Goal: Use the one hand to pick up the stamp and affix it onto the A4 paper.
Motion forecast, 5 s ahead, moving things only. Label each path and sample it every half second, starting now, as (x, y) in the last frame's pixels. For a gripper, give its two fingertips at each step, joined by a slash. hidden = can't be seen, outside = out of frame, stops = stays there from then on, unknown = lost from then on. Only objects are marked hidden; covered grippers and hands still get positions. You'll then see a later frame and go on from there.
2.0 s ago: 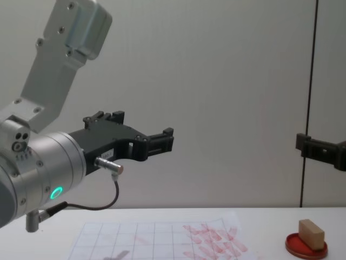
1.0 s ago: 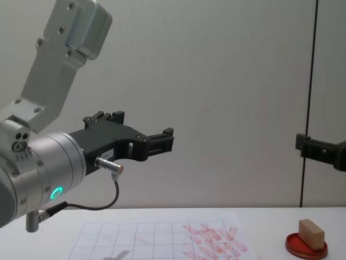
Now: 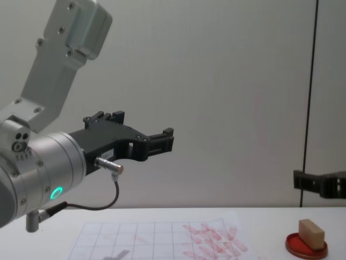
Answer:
wooden block stamp: (311, 235) (311, 235) (311, 235) (311, 235) (311, 235) (311, 236) (319, 239) (315, 225) (283, 179) (244, 181) (213, 211)
right gripper: (296, 178)/(342, 177) (299, 199)/(344, 196) (298, 211)/(342, 208) (295, 222)/(336, 215) (301, 227)/(319, 224) (302, 231)/(316, 228) (309, 234)/(324, 232) (305, 218)/(318, 217) (274, 172)/(286, 171) (235, 174)/(247, 173) (204, 205)/(216, 202)

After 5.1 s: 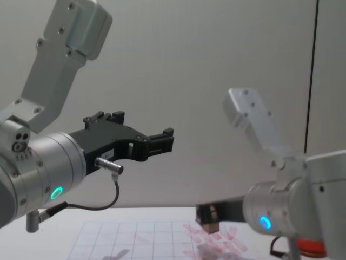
wooden block stamp: (207, 218) (201, 238) (201, 245) (199, 246) (199, 248) (199, 241) (204, 205) (232, 160) (274, 168) (308, 197) (311, 221)
right gripper: (198, 212)/(210, 210) (192, 234)/(204, 230) (191, 241)/(204, 237) (189, 242)/(202, 239) (189, 246)/(202, 242) (189, 241)/(203, 237) (195, 205)/(208, 202) (223, 159)/(235, 157) (264, 166)/(277, 164) (297, 193)/(310, 191) (298, 216)/(314, 213)

